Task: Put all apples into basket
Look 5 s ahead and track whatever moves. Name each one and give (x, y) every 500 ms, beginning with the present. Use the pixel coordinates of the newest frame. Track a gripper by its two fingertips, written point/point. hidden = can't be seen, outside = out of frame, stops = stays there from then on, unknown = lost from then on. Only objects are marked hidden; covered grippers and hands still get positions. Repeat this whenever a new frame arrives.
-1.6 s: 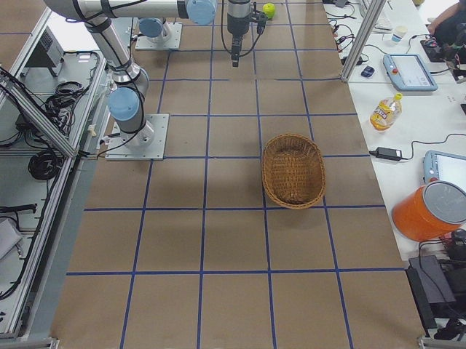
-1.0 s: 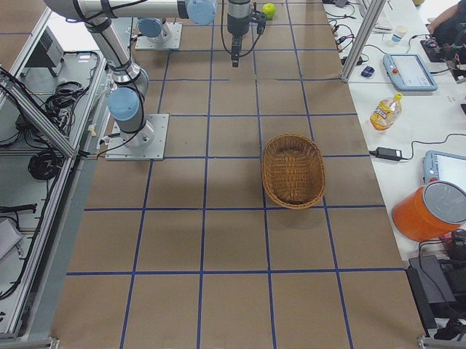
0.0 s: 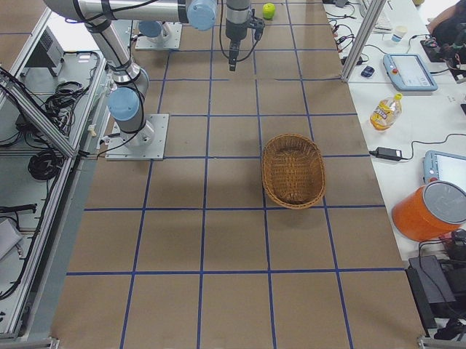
red-yellow apple: hidden hidden hidden hidden hidden hidden hidden (266, 42) (265, 57) (264, 71) (264, 73)
robot's left gripper: outside outside outside outside/(245, 6) (242, 14)/(242, 21) (237, 22)/(237, 29) (239, 19)/(240, 26) (258, 24)/(259, 30) (264, 55)/(266, 61) (262, 66)/(263, 73) (270, 38)/(272, 46)

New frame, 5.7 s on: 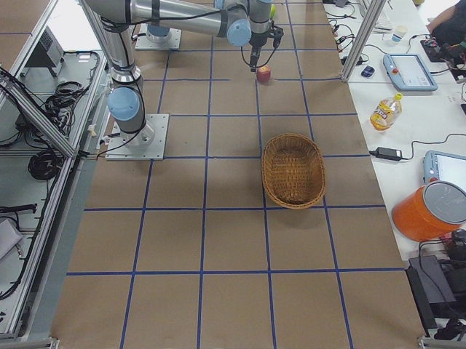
red-yellow apple: (264, 73) (264, 73) (264, 73) (264, 73) (268, 74) (274, 74) (280, 74) (287, 117) (292, 155) (293, 175) (293, 184)
dark purple apple: hidden hidden hidden (242, 9) (242, 8) (242, 7) (242, 5) (249, 10) (255, 28) (260, 48) (264, 64)
robot's left gripper: outside outside outside outside/(241, 4) (244, 3)/(239, 8) (245, 6)/(240, 11) (245, 1)/(242, 6) (252, 1)/(250, 6) (259, 23)/(258, 30) (260, 47)/(261, 53) (260, 62)/(263, 69)
robot's right gripper: (258, 56)/(254, 70) (259, 54)/(254, 66) (261, 59)/(255, 71) (265, 65)/(258, 76) (264, 71)/(258, 80) (269, 65)/(263, 73) (280, 70)/(275, 80) (285, 109)/(283, 122) (289, 152)/(290, 167) (293, 175)/(296, 190) (291, 181)/(292, 198)

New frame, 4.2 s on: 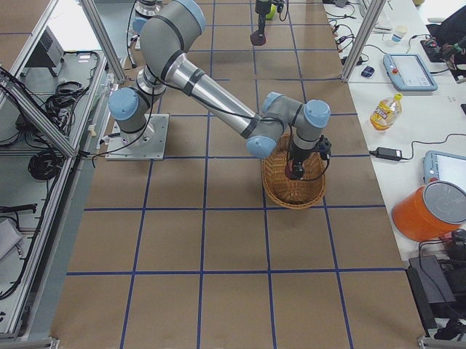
red-yellow apple: (293, 170) (293, 179) (293, 188) stops
dark purple apple: (258, 39) (262, 55) (265, 71) (261, 71) (260, 71) (260, 71) (260, 71) (260, 71) (260, 71) (267, 79) (275, 89)
robot's left gripper: (260, 34)/(260, 40) (261, 57)/(262, 64) (264, 56)/(267, 63) (279, 3)/(284, 7) outside outside (274, 2)/(275, 9) (273, 5)/(274, 11) (268, 9)/(271, 15) (267, 10)/(269, 16) (273, 7)/(273, 13)
robot's right gripper: (291, 164)/(293, 179) (293, 181)/(294, 197) (288, 173)/(290, 192) (284, 120)/(289, 137) (273, 65)/(277, 79) (262, 50)/(264, 63) (264, 55)/(265, 68) (261, 62)/(262, 73) (260, 65)/(260, 77) (262, 62)/(261, 72) (276, 70)/(273, 81)

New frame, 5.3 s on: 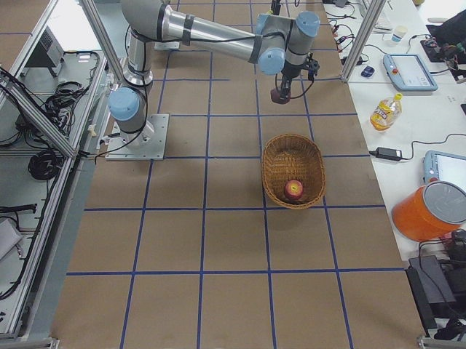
dark purple apple: (280, 95) (288, 145) (290, 165) (288, 169) (287, 172) stops
green apple: (270, 16) (266, 46) (265, 61) (264, 68) (263, 74) (263, 75) (263, 75) (263, 75) (263, 75) (263, 75) (268, 76)
robot's left gripper: (271, 22)/(273, 27) (270, 48)/(272, 56) (261, 68)/(263, 77) (264, 67)/(268, 75) (268, 23)/(271, 32) outside outside outside stops
robot's right gripper: (283, 96)/(282, 108) (289, 145)/(292, 159) (287, 164)/(292, 178) (284, 163)/(290, 181) (282, 119)/(287, 136) (273, 71)/(274, 86) (263, 56)/(261, 69) (265, 59)/(262, 72) (265, 63)/(261, 75) (265, 65)/(261, 77) (263, 70)/(259, 81)

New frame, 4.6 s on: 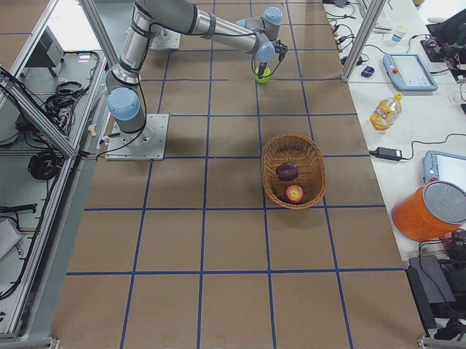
green apple: (263, 75) (270, 76) (276, 77) (284, 102) (286, 131) (282, 141) (278, 152) (281, 154) stops
robot's right gripper: (264, 67)/(260, 79) (263, 70)/(260, 81) (273, 69)/(269, 79) (284, 94)/(282, 107) (289, 133)/(290, 148) (284, 141)/(286, 157) (283, 144)/(285, 161) (279, 125)/(282, 142) (264, 77)/(266, 93) (235, 46)/(236, 62) (226, 47)/(226, 63)

